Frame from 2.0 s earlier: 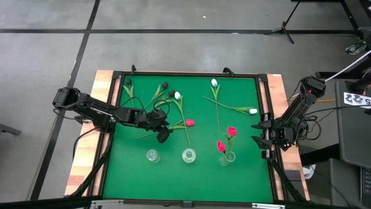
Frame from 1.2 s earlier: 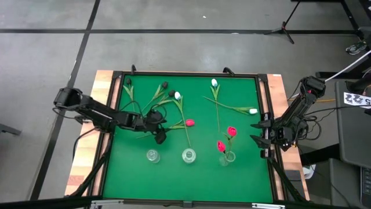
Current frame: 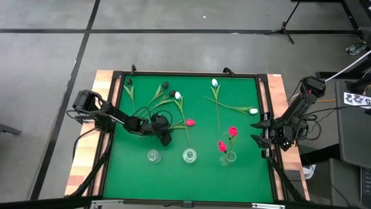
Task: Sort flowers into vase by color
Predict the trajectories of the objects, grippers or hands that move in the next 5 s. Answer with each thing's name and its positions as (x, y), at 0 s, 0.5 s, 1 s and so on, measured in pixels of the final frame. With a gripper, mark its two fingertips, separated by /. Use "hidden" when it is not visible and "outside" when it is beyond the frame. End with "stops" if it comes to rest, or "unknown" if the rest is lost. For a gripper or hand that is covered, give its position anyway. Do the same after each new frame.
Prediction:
pink tulip: (171, 128) (173, 128) (173, 112) (168, 97) (169, 89) (184, 91) (190, 91) (191, 92) (193, 93) stops
white tulip: (182, 113) (182, 111) (170, 107) (171, 111) (174, 114) stops
robot's left gripper: (170, 127)/(172, 131) (174, 126)/(175, 127) (173, 113)/(173, 114) (167, 99)/(167, 100) (165, 93)/(165, 94) (186, 98)/(186, 100) (190, 96)/(189, 98) (190, 96)/(190, 98) (192, 98)/(192, 99) stops
robot's right gripper: (252, 135)/(251, 125) (252, 135)/(251, 125) (252, 135)/(252, 126) (253, 129)/(253, 119) (254, 114)/(259, 104) (230, 116)/(234, 104) (207, 116)/(208, 105) (193, 111)/(194, 100) (188, 108)/(189, 97) (187, 106)/(187, 95) (184, 106)/(184, 100)

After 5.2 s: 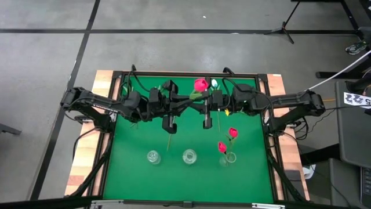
pink tulip: (195, 96) (195, 100) (198, 97) (256, 90) (274, 123) (264, 130) (250, 131) (249, 137) (249, 140) (246, 145) (241, 146)
robot's left gripper: (193, 98)/(193, 99) (193, 103)/(192, 105) (189, 107)/(188, 118) (177, 99)/(176, 111) (178, 102)/(177, 112) stops
robot's right gripper: (184, 104)/(184, 101) (186, 105)/(186, 105) (190, 102)/(190, 102) (245, 92)/(245, 92) (254, 137)/(254, 137) (248, 134)/(248, 134) (241, 142)/(241, 141) (241, 147)/(241, 147) (240, 146)/(240, 146) (237, 150)/(237, 150) (235, 150)/(235, 149)

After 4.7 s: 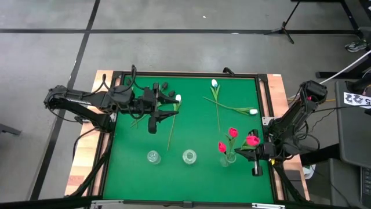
pink tulip: (243, 147) (240, 145) (240, 148) (243, 153) (244, 153) (245, 154) (245, 154) (245, 154) (245, 154) (253, 152) (245, 152)
white tulip: (174, 114) (174, 114) (174, 114) (174, 114) (174, 114) (174, 114) (174, 114) (173, 118) (181, 107) (185, 100) (185, 100)
robot's left gripper: (178, 102)/(178, 112) (178, 102)/(178, 112) (178, 103)/(178, 112) (169, 95)/(174, 101) (169, 102)/(176, 106) (170, 106)/(177, 109) (171, 110)/(177, 113) (176, 115)/(176, 115) (183, 105)/(183, 105) (187, 101)/(187, 101) (186, 101)/(187, 102)
robot's right gripper: (236, 151)/(236, 151) (234, 149)/(234, 148) (235, 155)/(234, 148) (235, 155)/(234, 144) (235, 153)/(234, 143) (236, 153)/(235, 142) (236, 153)/(235, 142) (236, 151)/(235, 141) (236, 151)/(235, 141) (244, 149)/(244, 137) (236, 148)/(237, 133)

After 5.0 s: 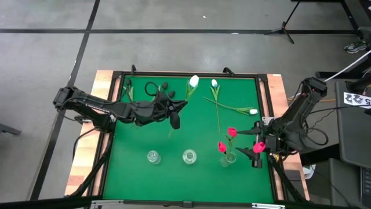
pink tulip: (245, 152) (241, 149) (236, 147) (232, 145) stops
white tulip: (185, 100) (185, 100) (185, 100) (186, 98) (186, 95) (182, 86) (182, 86) (182, 85) (182, 85) (183, 87) (209, 84)
robot's left gripper: (186, 101)/(187, 102) (186, 101)/(187, 102) (186, 101)/(187, 102) (186, 101)/(187, 102) (187, 95)/(187, 95) (183, 88)/(184, 89) (183, 88)/(183, 88) (183, 88)/(183, 89) (183, 88)/(183, 89) (184, 89)/(185, 91) (179, 90)/(182, 100)
robot's right gripper: (236, 148)/(237, 133) (225, 152)/(223, 136) (234, 164)/(226, 148) (246, 146)/(240, 130) (237, 107)/(240, 89) (201, 104)/(200, 84) (183, 106)/(181, 87) (181, 98)/(180, 85) (177, 98)/(176, 91) (179, 94)/(179, 93) (190, 90)/(190, 89)

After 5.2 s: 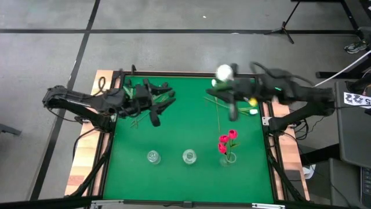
white tulip: (220, 84) (236, 147) (219, 171) (209, 170) (198, 157) (194, 150) (194, 147) (194, 148) (193, 146) (192, 144) (188, 142)
robot's left gripper: (171, 90)/(174, 100) (169, 97)/(170, 106) (165, 103)/(166, 113) (159, 108)/(159, 117) (154, 105)/(154, 115) (150, 103)/(150, 113) stops
robot's right gripper: (206, 92)/(206, 92) (222, 145)/(222, 145) (206, 176)/(206, 176) (199, 178)/(199, 178) (189, 154)/(189, 154) (188, 146)/(188, 146) (189, 145)/(189, 145) (188, 146)/(188, 146) (189, 146)/(189, 146) (191, 146)/(191, 146) (186, 145)/(187, 145)

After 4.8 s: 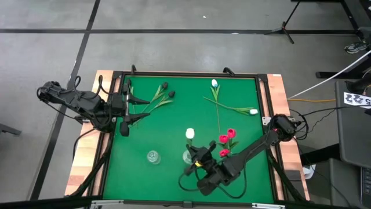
white tulip: (190, 143) (187, 141) (184, 138) (187, 138) stops
robot's left gripper: (150, 103)/(150, 114) (150, 103)/(150, 114) (150, 103)/(150, 114) (150, 100)/(151, 109) (164, 94)/(164, 103) (173, 90)/(173, 98) (173, 89)/(173, 97) (172, 87)/(173, 94) (172, 86)/(173, 93) (172, 86)/(173, 93) (170, 90)/(171, 97)
robot's right gripper: (187, 146)/(187, 145) (185, 146)/(187, 145) (184, 149)/(188, 144) (183, 155)/(188, 148) (179, 170)/(183, 158) (215, 154)/(221, 142) (247, 110)/(254, 100) (252, 85)/(260, 78) (239, 96)/(246, 92) (234, 106)/(240, 103) (232, 103)/(237, 99)

